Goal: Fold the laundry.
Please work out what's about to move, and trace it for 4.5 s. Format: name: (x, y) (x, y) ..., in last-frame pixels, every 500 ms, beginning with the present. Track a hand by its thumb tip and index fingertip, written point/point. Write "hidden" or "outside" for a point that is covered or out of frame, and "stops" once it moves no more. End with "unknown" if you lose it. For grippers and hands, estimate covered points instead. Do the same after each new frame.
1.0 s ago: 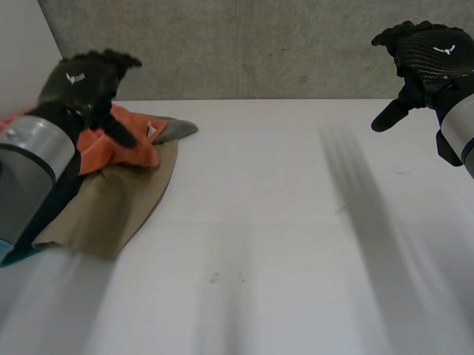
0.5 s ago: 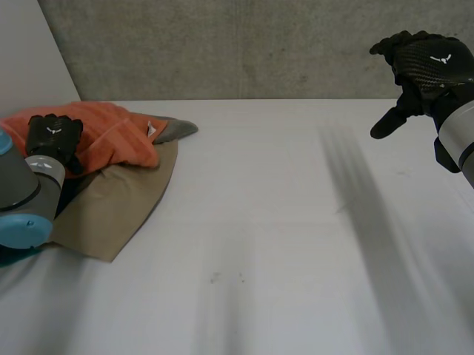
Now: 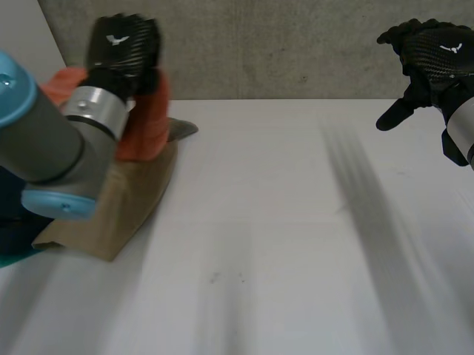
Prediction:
orange towel: (111, 112) (221, 177) (221, 177) (219, 177) (226, 183) (250, 201) (259, 209) (265, 192) (274, 162) (280, 144)
left black-gloved robot hand: (152, 89)/(156, 65) (254, 180)/(276, 105) (158, 165)/(177, 107) (152, 174)/(171, 139) (157, 183)/(171, 151) (168, 195)/(183, 144) (167, 210)/(184, 160) (159, 190)/(174, 150) (150, 143)/(163, 111) (145, 115)/(156, 87)
right black-gloved robot hand: (379, 127)/(378, 41) (380, 122)/(379, 35) (334, 218)/(310, 151) (305, 246)/(286, 192) (318, 232)/(298, 192) (351, 210)/(323, 170) (365, 211)/(335, 171) (395, 186)/(362, 144) (441, 134)/(407, 89) (470, 102)/(434, 56)

